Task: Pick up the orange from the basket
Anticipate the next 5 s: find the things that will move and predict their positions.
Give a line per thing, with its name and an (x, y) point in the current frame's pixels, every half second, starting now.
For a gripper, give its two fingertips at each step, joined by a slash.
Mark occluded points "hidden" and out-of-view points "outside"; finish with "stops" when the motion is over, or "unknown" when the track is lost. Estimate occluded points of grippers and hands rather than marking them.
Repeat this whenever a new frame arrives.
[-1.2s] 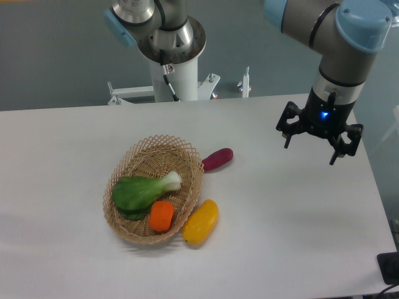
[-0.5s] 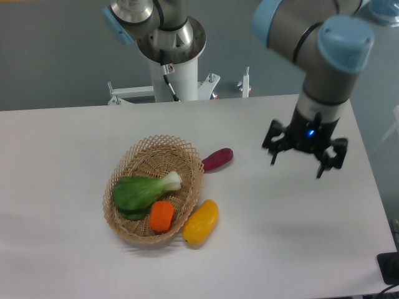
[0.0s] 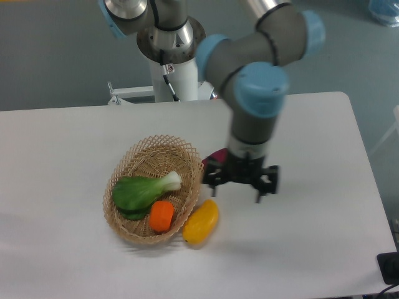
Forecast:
orange: (161, 216) (161, 216) (161, 216) (161, 216) (161, 216) (160, 217) (159, 218) (168, 215) (213, 200) (259, 185) (284, 177)
gripper: (264, 200)/(223, 194) (181, 204)/(145, 195) (170, 220)/(138, 207) (170, 217)/(139, 204) (173, 219)/(142, 206) (175, 219)/(145, 205) (171, 219)/(150, 211) (169, 219)/(151, 211) (200, 211)/(179, 202) (270, 192)/(248, 182) (302, 175)/(280, 164)

